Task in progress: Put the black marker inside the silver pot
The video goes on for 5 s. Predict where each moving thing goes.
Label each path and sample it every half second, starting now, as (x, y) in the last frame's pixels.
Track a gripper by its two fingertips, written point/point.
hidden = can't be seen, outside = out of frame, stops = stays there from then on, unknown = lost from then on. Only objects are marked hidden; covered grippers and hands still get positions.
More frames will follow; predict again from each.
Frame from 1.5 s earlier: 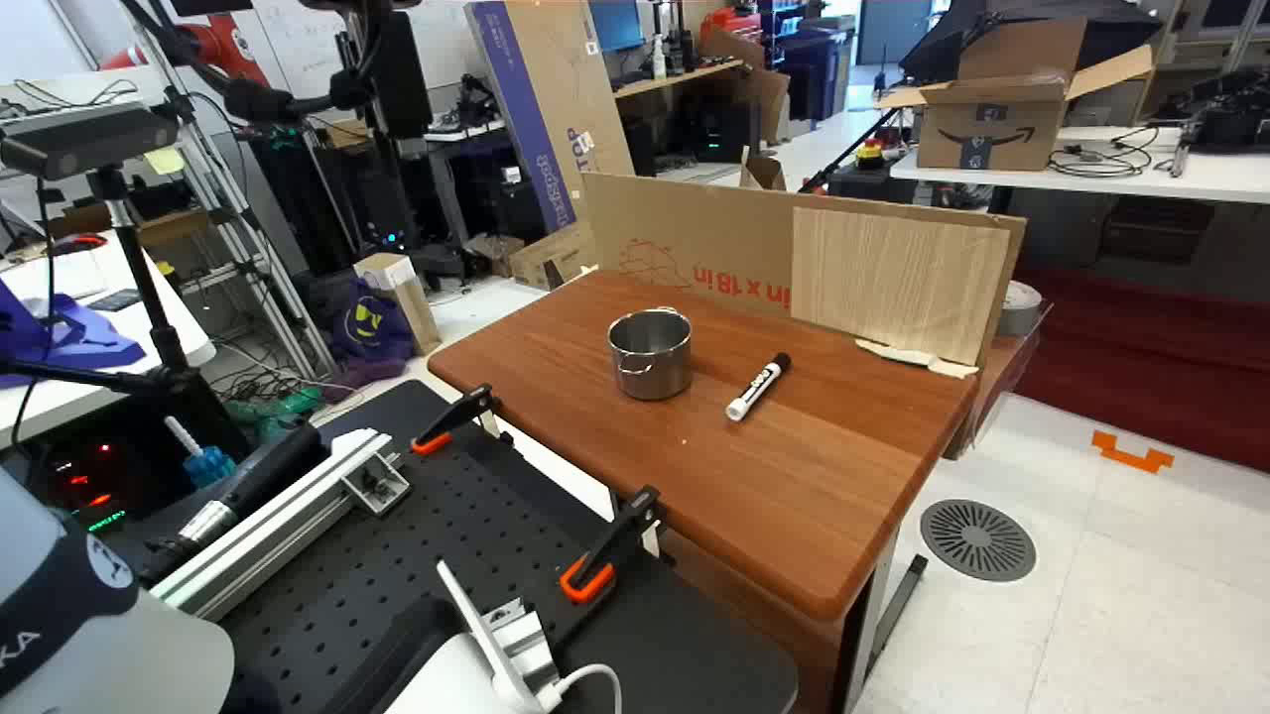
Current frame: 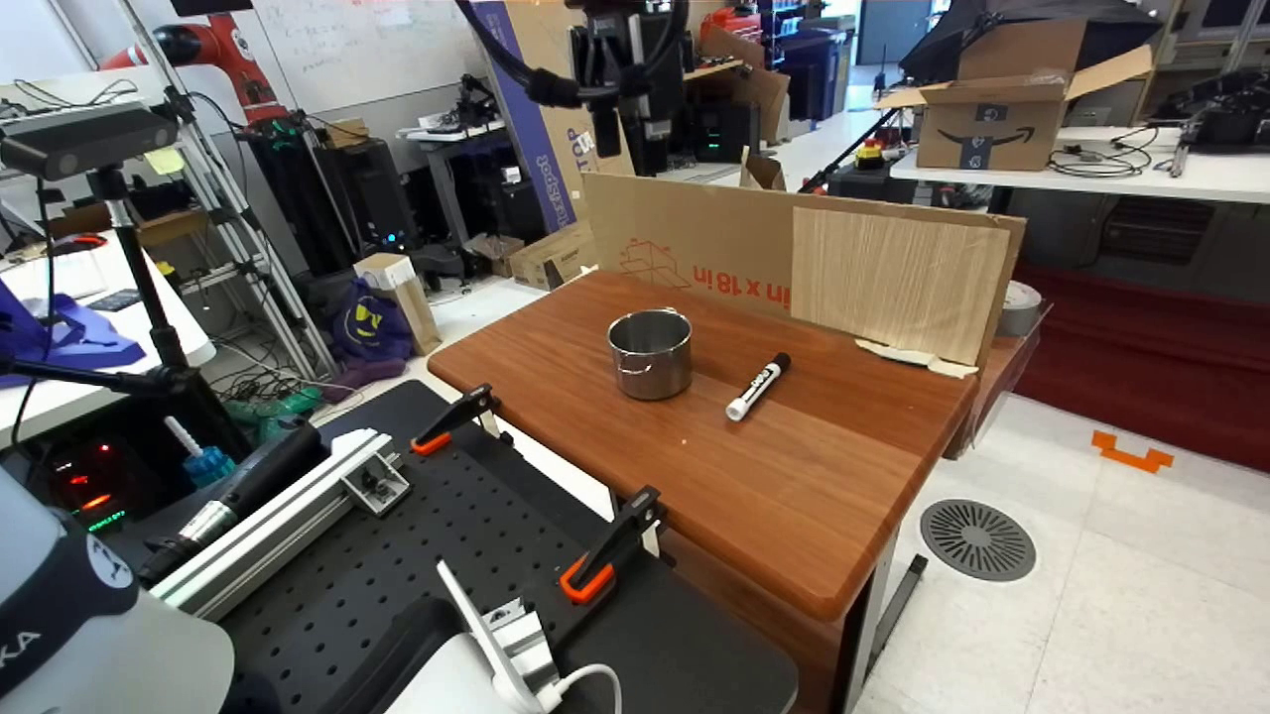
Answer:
black-capped white marker: (758, 387) (758, 387) (758, 387) (758, 387) (758, 387) (754, 386) (754, 372) (754, 328) (717, 289) (697, 285) (680, 289)
gripper: (658, 173)/(616, 159) (744, 257)/(693, 237) (787, 311)/(736, 287) (798, 351)/(748, 325) (792, 381)/(748, 356) (790, 377)/(772, 367) (793, 371)/(783, 366) (814, 315)/(803, 309) (755, 269)/(749, 262) (730, 263)/(726, 256) (726, 267)/(723, 262)

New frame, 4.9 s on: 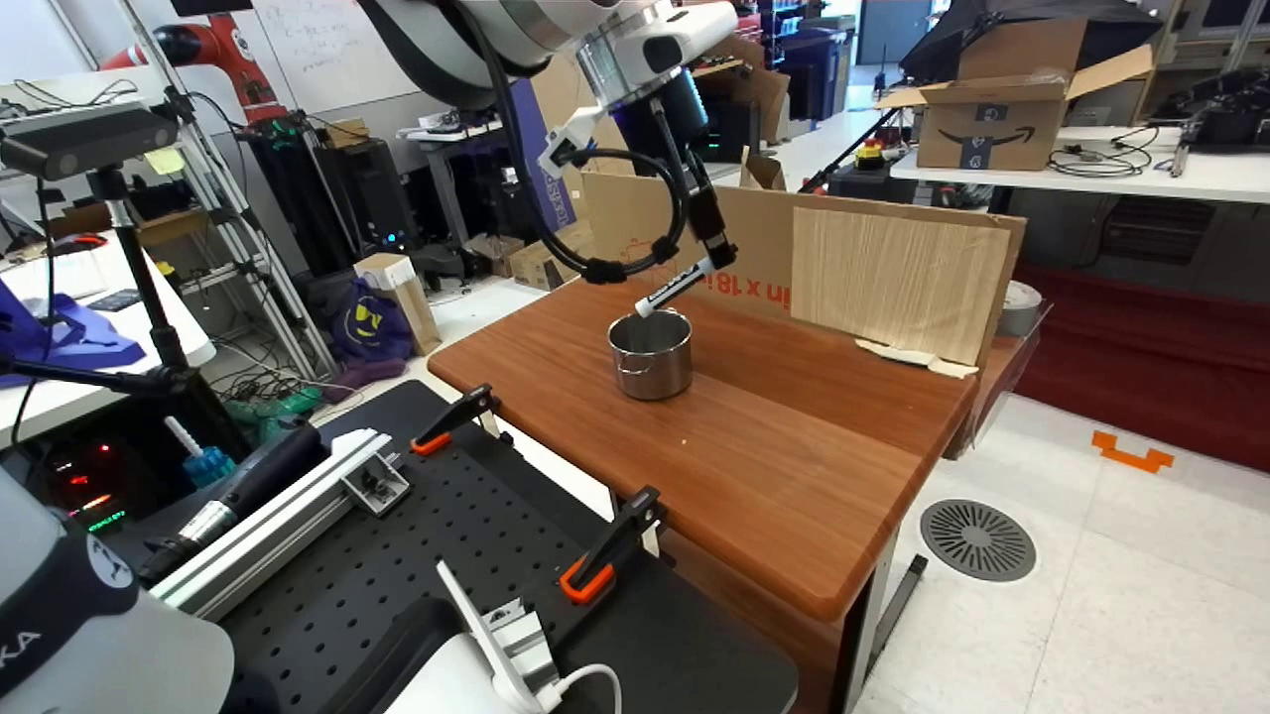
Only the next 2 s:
black-capped white marker: (683, 282) (672, 308) (667, 322) (667, 336) (668, 341)
gripper: (727, 263)/(724, 257) (714, 291)/(712, 285) (707, 305)/(705, 299) (706, 314)/(700, 299) (700, 306)/(689, 281)

